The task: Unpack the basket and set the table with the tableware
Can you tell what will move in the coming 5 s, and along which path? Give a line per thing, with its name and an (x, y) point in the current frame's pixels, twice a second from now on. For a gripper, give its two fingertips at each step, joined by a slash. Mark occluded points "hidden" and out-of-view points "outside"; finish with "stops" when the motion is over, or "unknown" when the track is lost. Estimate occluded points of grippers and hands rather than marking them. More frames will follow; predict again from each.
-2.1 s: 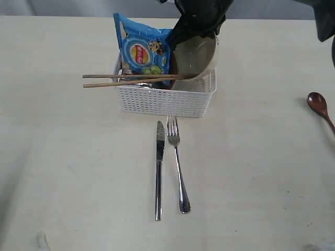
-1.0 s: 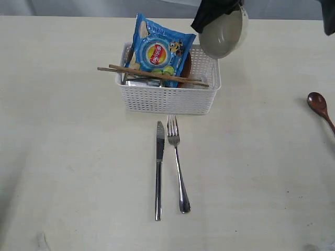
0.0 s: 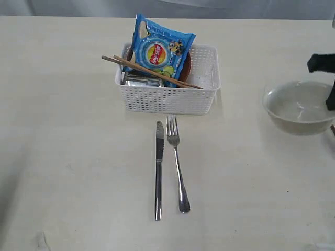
white ceramic bowl: (300, 107) (267, 134) (266, 140) (265, 146) stops
dark wooden spoon: (326, 115) hidden hidden (326, 115) (326, 115) (326, 115) (323, 110) (312, 109) (298, 130) (291, 140) (285, 148)
robot's right gripper: (329, 105)/(331, 106) (289, 135)/(291, 136) (279, 147)/(291, 149) (304, 126)/(331, 129) (334, 132)/outside (325, 137)/outside (331, 136)/outside (329, 104)/(333, 99) (331, 133)/(329, 126) (316, 135)/(314, 128) (313, 146)/(309, 124)

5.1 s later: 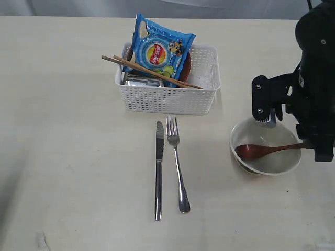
white ceramic bowl: (265, 146) (265, 146) (258, 147) (259, 158) (261, 166) stops
dark wooden spoon: (284, 150) (284, 150) (281, 151) (281, 164) (282, 171) stops
wooden chopstick: (158, 74) (158, 74) (158, 74) (158, 74) (158, 74) (158, 74) (158, 74) (158, 74) (157, 76) (157, 74) (165, 59)
white plastic basket: (168, 79) (168, 79) (168, 79) (168, 79) (168, 79) (168, 79) (168, 79) (168, 79) (168, 82) (167, 87) (169, 86)
blue chips bag: (160, 52) (160, 52) (160, 52) (160, 52) (160, 52) (160, 52) (160, 52) (160, 52) (161, 54) (164, 58) (165, 58)
metal fork: (178, 164) (178, 164) (178, 164) (178, 164) (178, 164) (178, 164) (178, 164) (178, 164) (178, 167) (178, 172) (178, 172)
robot's right gripper: (313, 148)/(310, 127) (283, 122)/(294, 111) (263, 136)/(277, 122) (273, 145)/(277, 142) (276, 153)/(279, 150) (270, 140)/(285, 127) (187, 55)/(204, 42) (135, 72)/(149, 58) (133, 73)/(146, 61) (142, 74)/(144, 72) (143, 43)/(144, 40)

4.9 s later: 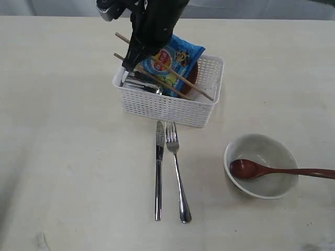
dark wooden spoon: (282, 171) (282, 171) (282, 171) hidden hidden hidden hidden (282, 162) (282, 162) (282, 162) hidden
wooden chopstick: (164, 66) hidden hidden hidden hidden hidden hidden (268, 175) (266, 176) (259, 179) (259, 177)
robot's right gripper: (142, 54)/(144, 52) (160, 58)/(160, 54) (242, 134)/(239, 130) (260, 167)/(256, 164) (246, 204)/(242, 201) (263, 191)/(258, 189) (260, 198)/(256, 196) (262, 205)/(257, 203) (257, 203)/(252, 201) (248, 208)/(243, 205) (247, 199)/(243, 196)

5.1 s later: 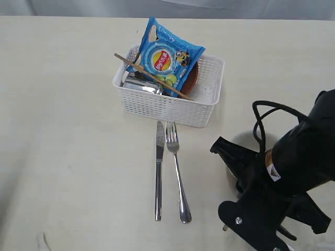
wooden chopstick: (259, 177) (259, 177) (260, 177) (259, 178) (259, 179) (259, 179) (258, 177) (253, 166) (254, 165) (259, 171) (263, 176)
robot's right gripper: (247, 198)/(243, 195) (249, 198)/(244, 195) (250, 198)/(244, 194) (255, 195)/(236, 173) (272, 169)/(291, 172) (256, 172)/(273, 180) (264, 164)/(281, 170) (251, 156)/(267, 163) (254, 157)/(270, 164) (247, 156)/(262, 162) (260, 156)/(265, 157)

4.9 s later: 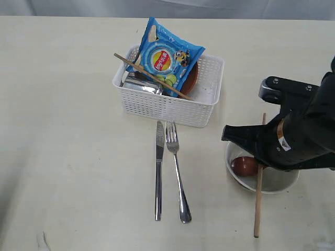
wooden chopstick: (260, 175) (276, 178) (276, 177) (276, 176) (276, 174) (272, 176) (269, 178) stops
wooden chopstick: (154, 78) (154, 78) (154, 78) (154, 78) (154, 78) (154, 78) (154, 78) (154, 78) (154, 78) (156, 74) (158, 68)
robot's right gripper: (260, 156)/(265, 157) (271, 159)/(276, 158) (270, 158)/(274, 158) (270, 157)/(274, 157) (272, 156)/(277, 155) (262, 158)/(286, 157) (241, 120)/(265, 116) (153, 72)/(173, 69) (128, 62)/(143, 55) (125, 75)/(138, 65) (133, 71)/(135, 68)

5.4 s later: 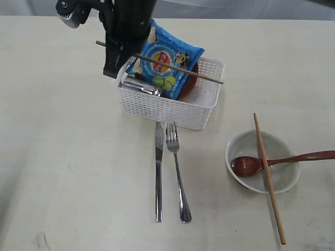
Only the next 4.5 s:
wooden chopstick: (159, 63) (228, 62) (262, 163) (263, 168) (259, 167) (271, 183) (260, 180) (254, 180) (260, 178) (261, 176)
robot's right gripper: (122, 55)/(124, 52) (177, 83)/(175, 79) (266, 208)/(260, 208) (268, 217)/(263, 217) (264, 216)/(259, 216) (267, 232)/(261, 230) (256, 227)/(251, 226) (257, 227)/(252, 226) (267, 224)/(262, 224) (266, 217)/(261, 217)

